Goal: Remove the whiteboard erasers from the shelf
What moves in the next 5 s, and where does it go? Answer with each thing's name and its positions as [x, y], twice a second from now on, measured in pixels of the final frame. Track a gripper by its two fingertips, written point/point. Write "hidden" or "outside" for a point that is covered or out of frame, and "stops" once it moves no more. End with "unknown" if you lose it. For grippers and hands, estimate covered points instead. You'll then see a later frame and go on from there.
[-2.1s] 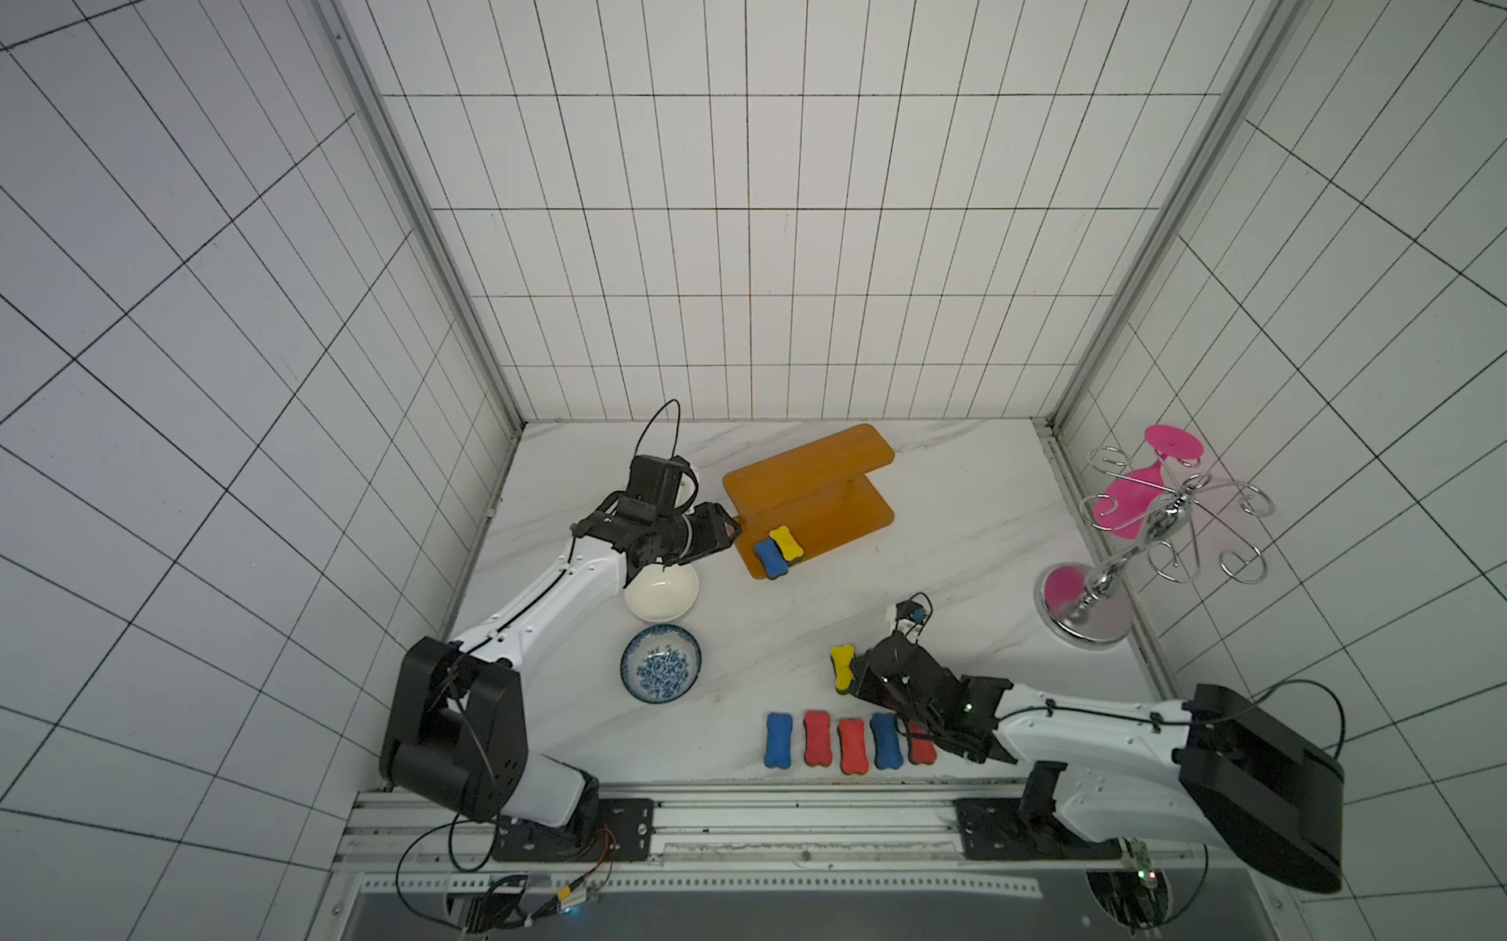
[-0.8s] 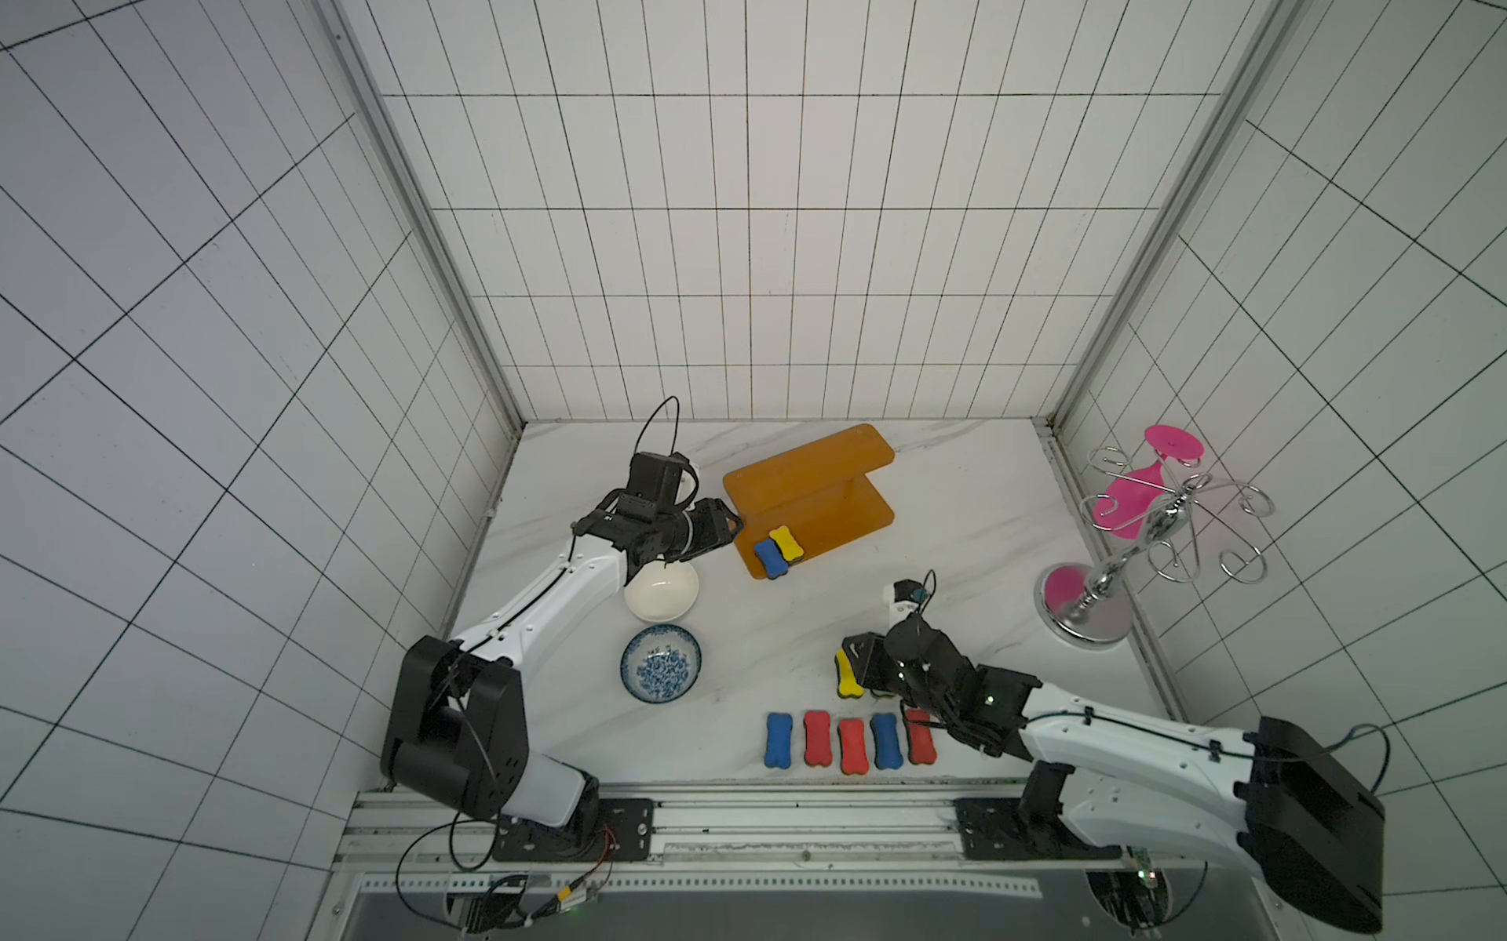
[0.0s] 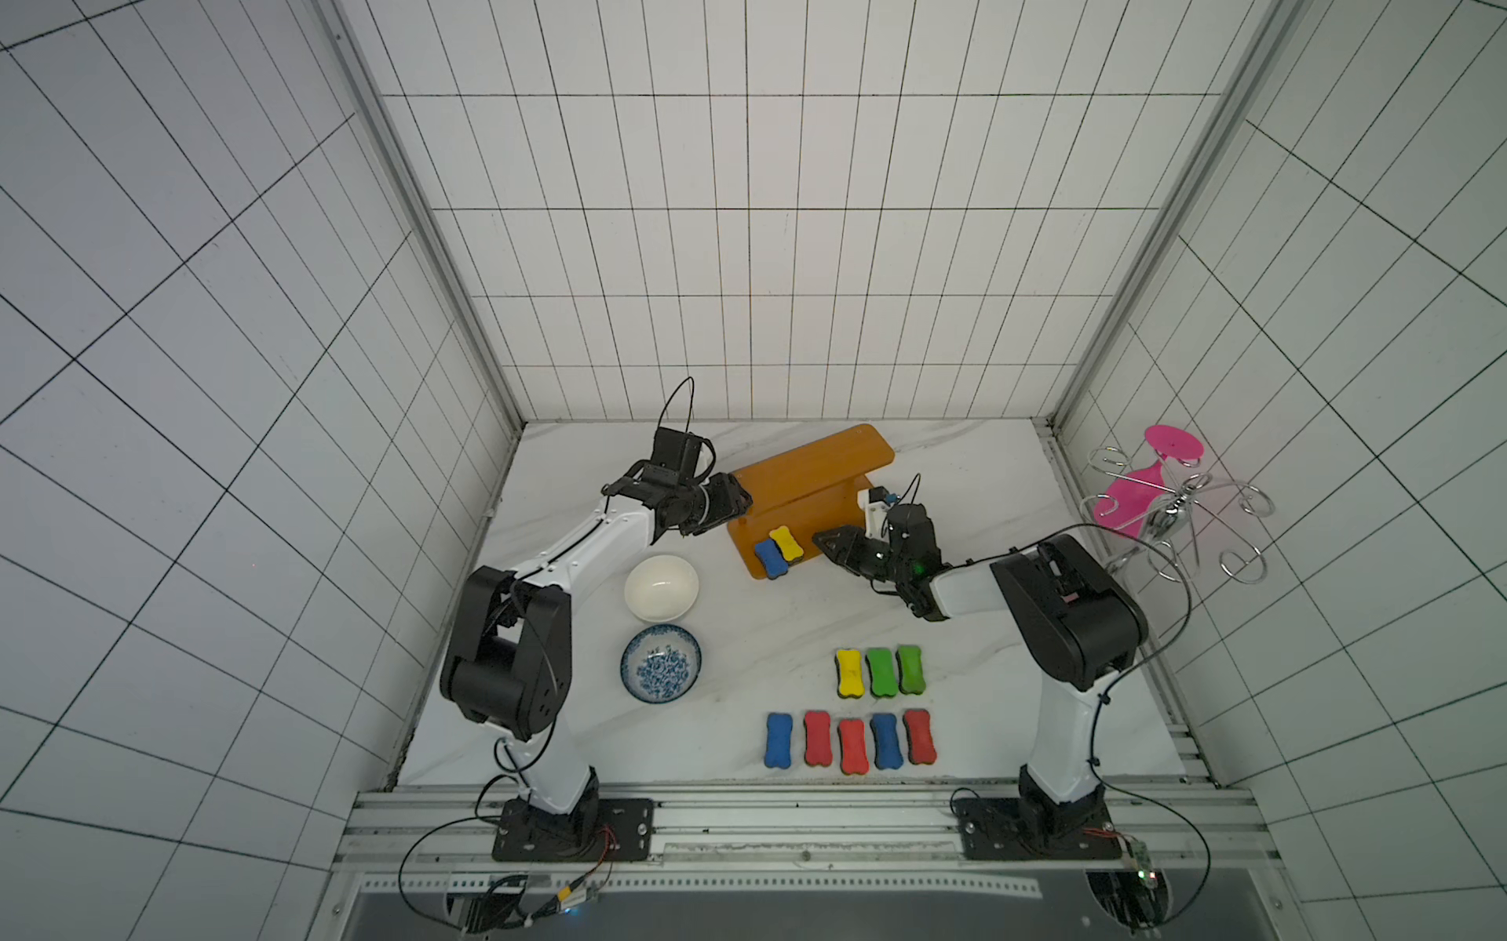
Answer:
yellow eraser: [787, 543] [787, 543] [787, 543] [788, 543] [793, 559] [801, 590] [809, 637] [814, 666] stops
robot's left gripper: [726, 513]/[751, 501] [728, 513]/[752, 502] [729, 514]/[753, 502] [729, 514]/[753, 502] [729, 513]/[753, 502] [726, 529]/[752, 519] [721, 569]/[748, 560] stops
robot's right gripper: [812, 537]/[820, 542] [797, 537]/[805, 542] [788, 539]/[797, 544] [792, 539]/[793, 540] [805, 539]/[806, 539] [812, 568]/[813, 568] [817, 646]/[819, 646] [824, 665]/[826, 665] stops

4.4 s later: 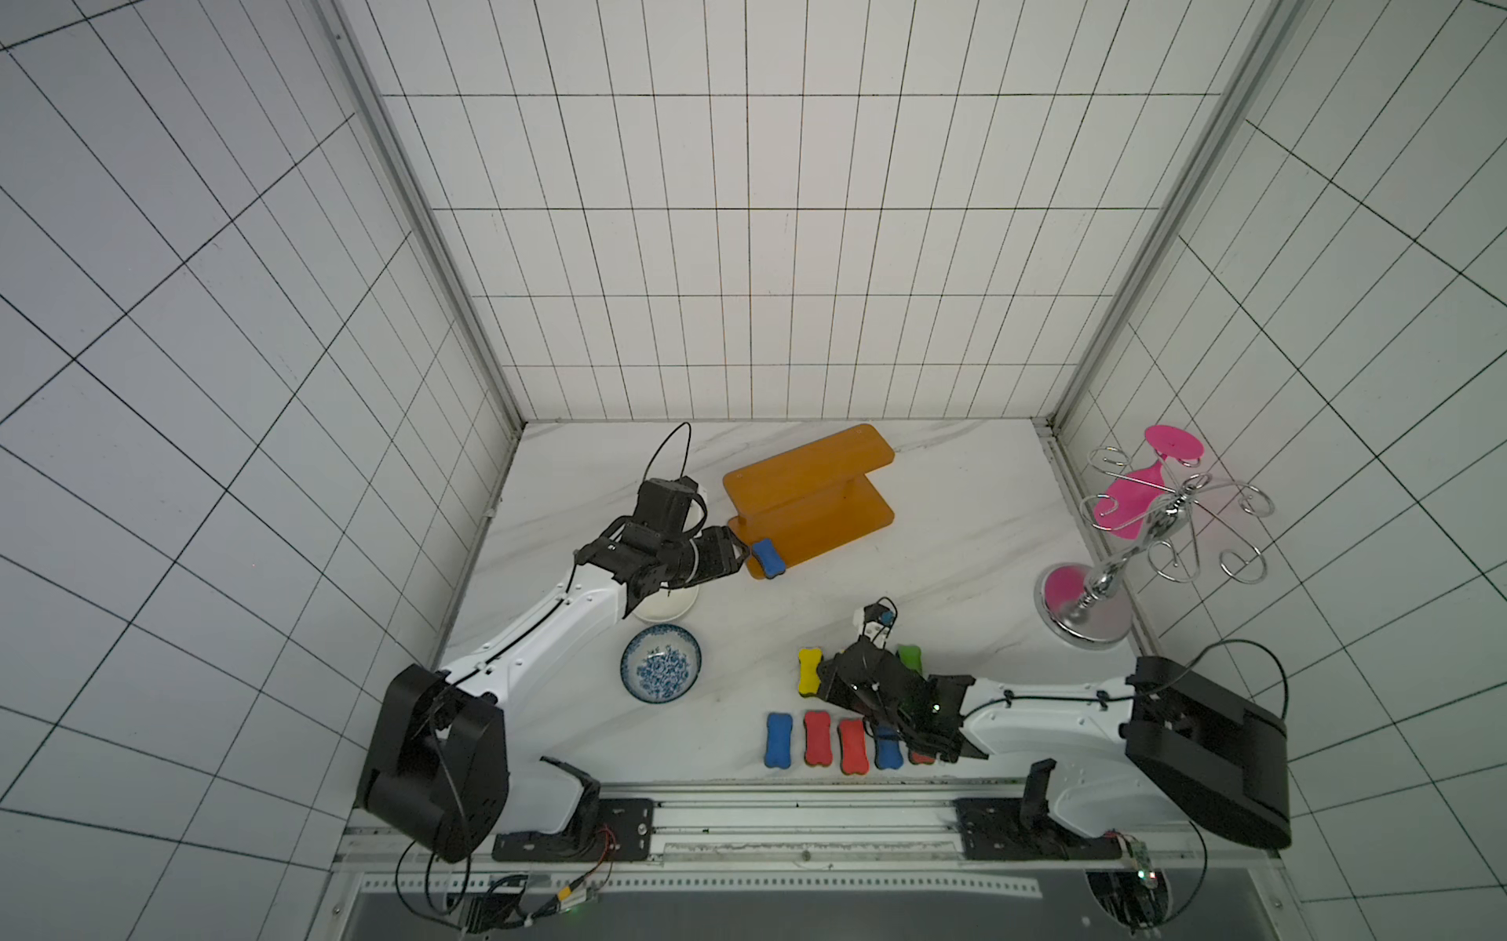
robot's left gripper: [722, 561]/[748, 552] [725, 562]/[752, 554] [726, 561]/[752, 552] [726, 561]/[753, 552] [726, 560]/[753, 551] [726, 560]/[753, 551] [718, 525]/[746, 514] stops
robot's right gripper: [820, 667]/[821, 668] [821, 671]/[822, 671] [821, 669]/[824, 670] [822, 671]/[825, 672] [823, 674]/[827, 675] [825, 674]/[832, 676] [805, 598]/[814, 600] [791, 544]/[800, 547] [776, 547]/[785, 550] stops

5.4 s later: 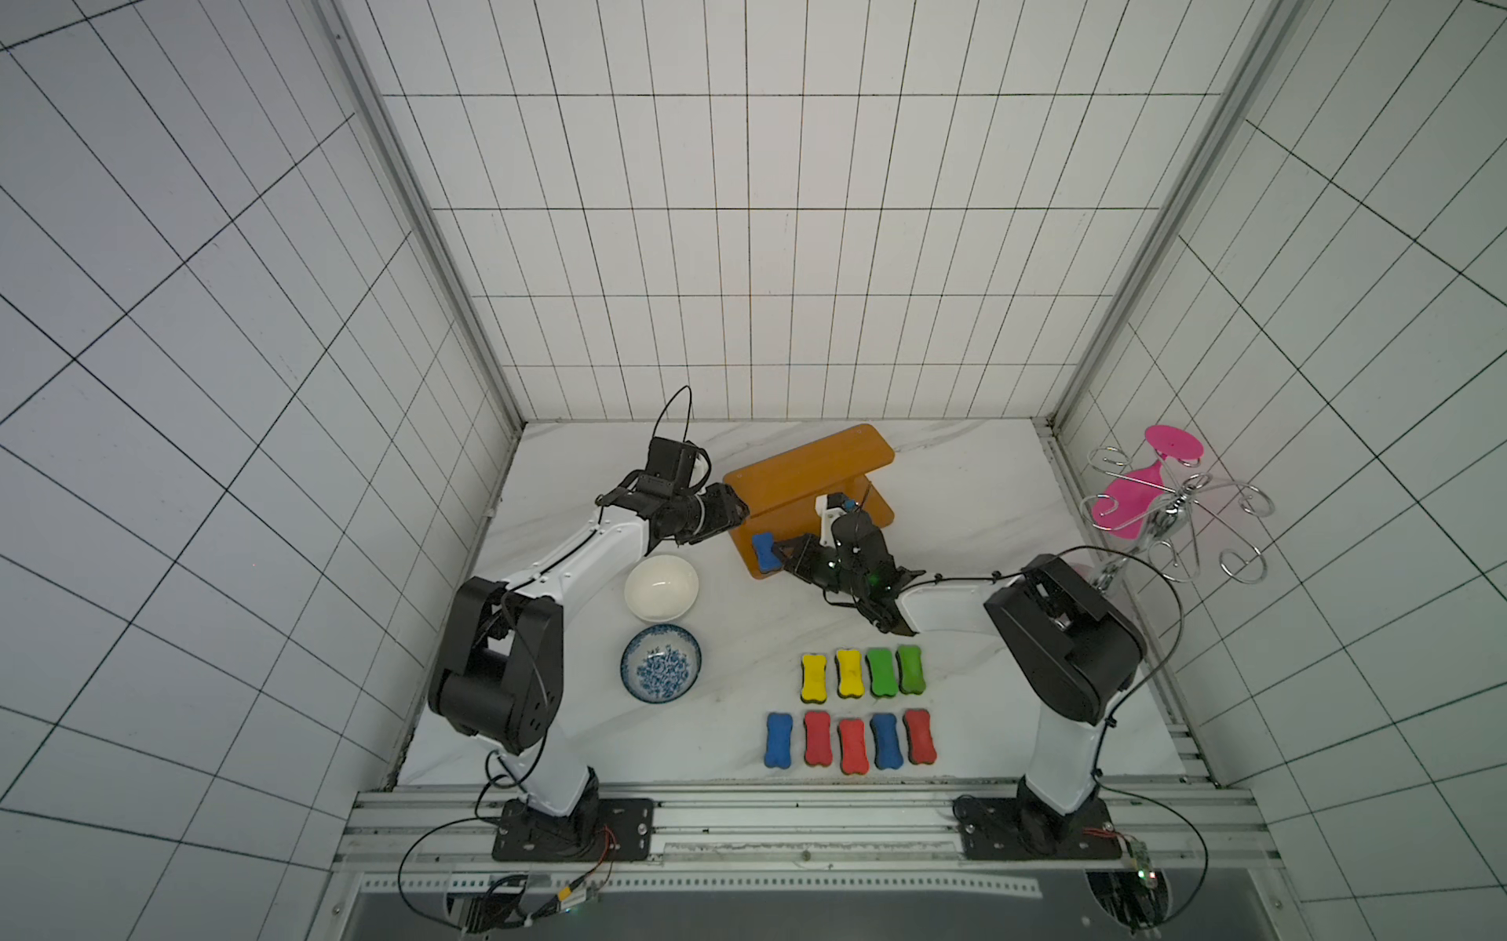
blue eraser: [768, 550] [770, 605] [777, 659] [781, 664] [778, 671] [779, 674] [779, 675] [779, 675] hidden hidden hidden
robot's left gripper: [723, 522]/[747, 511] [715, 573]/[754, 581] [704, 598]/[744, 618] [712, 605]/[750, 632] [710, 604]/[749, 630] [706, 601]/[746, 626] [707, 602]/[747, 626] [707, 601]/[747, 625] [700, 595]/[742, 617] [685, 588]/[730, 607] [676, 585]/[723, 600]
robot's right gripper: [773, 547]/[774, 548] [781, 601]/[782, 601] [788, 654]/[789, 654] [791, 663]/[792, 663] [788, 667]/[789, 668] [789, 673]/[790, 674] [789, 675]/[793, 676] [788, 669]/[795, 672] [786, 652]/[796, 654] [760, 672]/[770, 666] [752, 680]/[753, 678]

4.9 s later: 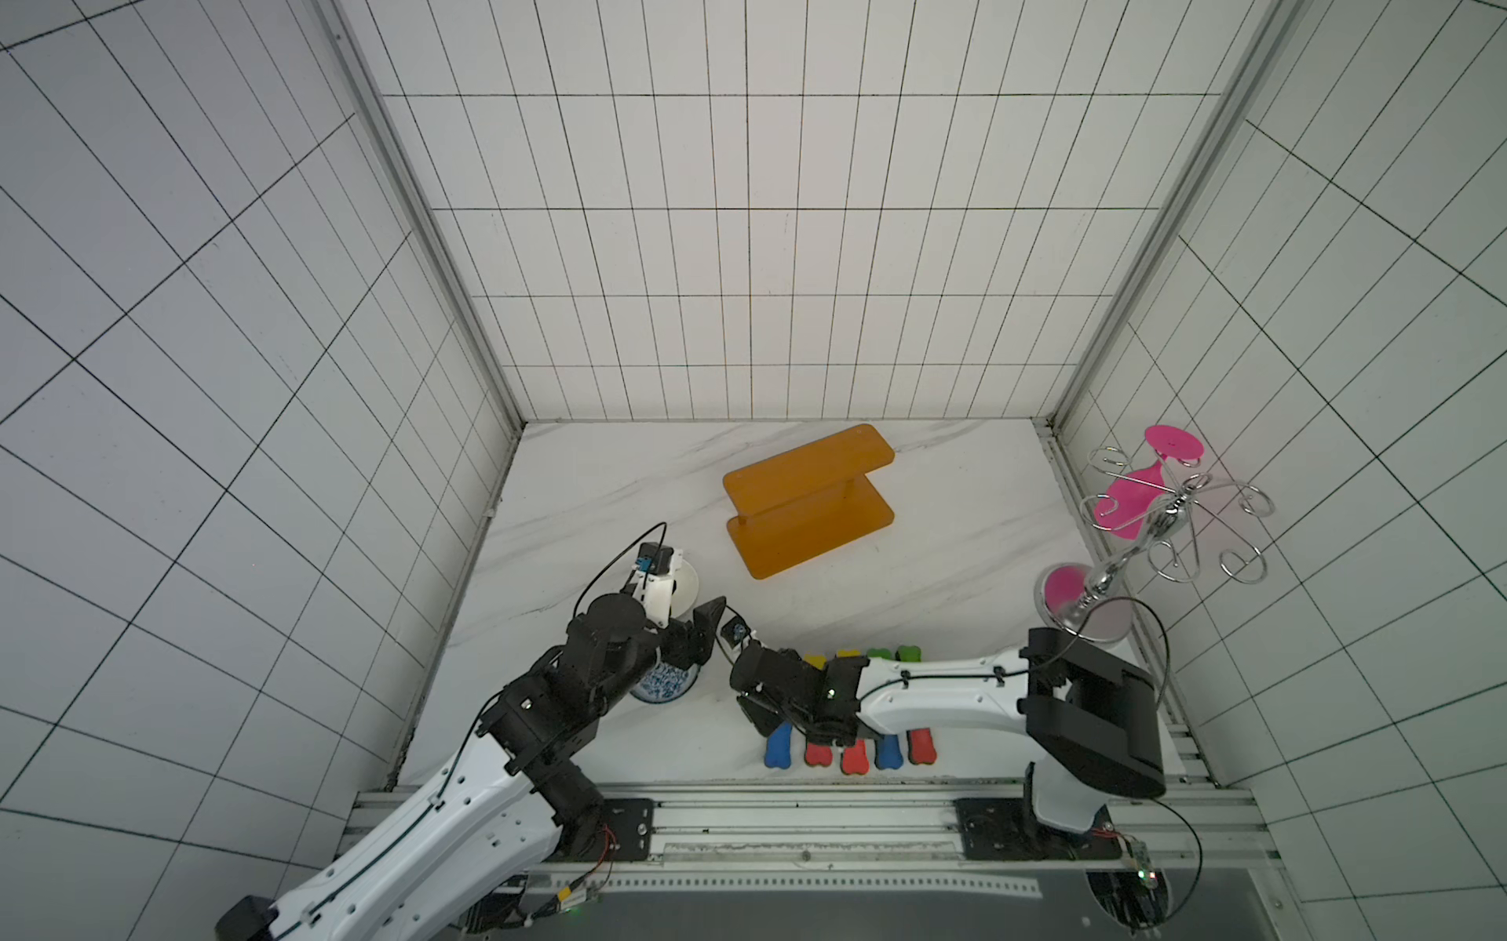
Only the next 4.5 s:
robot's left gripper: [676, 585]/[723, 600] [676, 585]/[723, 600] [676, 585]/[723, 599] [677, 586]/[723, 600] [637, 552]/[690, 555] [570, 538]/[621, 527] [566, 551]/[615, 545] [573, 532]/[625, 529] stops
robot's right gripper: [751, 680]/[753, 679] [752, 678]/[753, 677] [759, 684]/[760, 683] [755, 683]/[757, 682] [774, 638]/[794, 626] [952, 549]/[1020, 552] [988, 554]/[1052, 564] [1003, 533]/[1063, 549] stops

